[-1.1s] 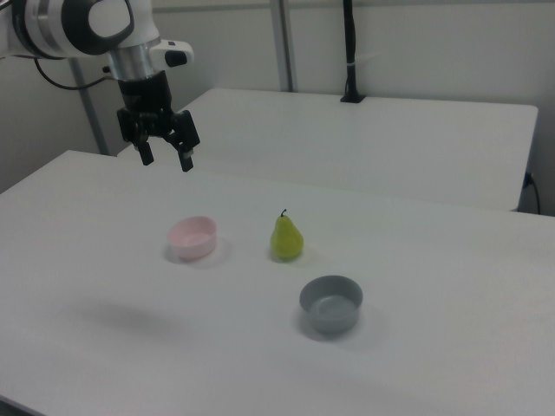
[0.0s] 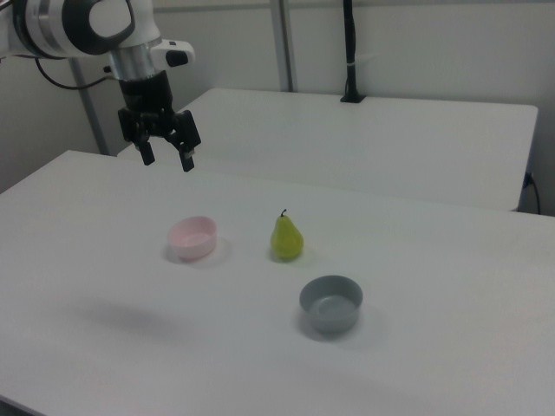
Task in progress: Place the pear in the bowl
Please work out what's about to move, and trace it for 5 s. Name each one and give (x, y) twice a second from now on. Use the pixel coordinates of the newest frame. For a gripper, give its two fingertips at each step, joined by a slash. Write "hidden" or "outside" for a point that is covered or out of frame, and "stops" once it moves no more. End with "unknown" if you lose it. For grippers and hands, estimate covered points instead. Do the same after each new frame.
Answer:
green pear: (286, 238) (286, 238) (286, 238) (286, 238) (286, 238) (286, 238) (286, 238) (275, 225) (255, 200) (225, 187) (182, 197)
gripper: (189, 169)/(153, 164) (219, 164)/(184, 159) (264, 155)/(230, 150) (284, 181)/(251, 175) (297, 228)/(264, 225) (301, 239)/(269, 237) (301, 246)/(273, 244) (302, 244)/(273, 242) (294, 208)/(265, 207) (234, 188)/(206, 186) (197, 209)/(170, 208)

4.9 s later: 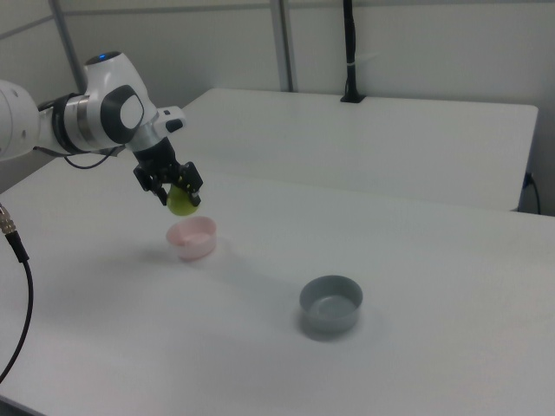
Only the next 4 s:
green pear: (181, 195) (185, 211) (189, 220) (193, 226) (196, 231) stops
gripper: (197, 205)/(169, 205) (200, 222)/(172, 222) (204, 230)/(177, 230) (206, 231)/(177, 230) (207, 229)/(176, 228) (208, 207)/(177, 206) (210, 176)/(179, 176) (209, 161)/(172, 157) (200, 166)/(163, 161)

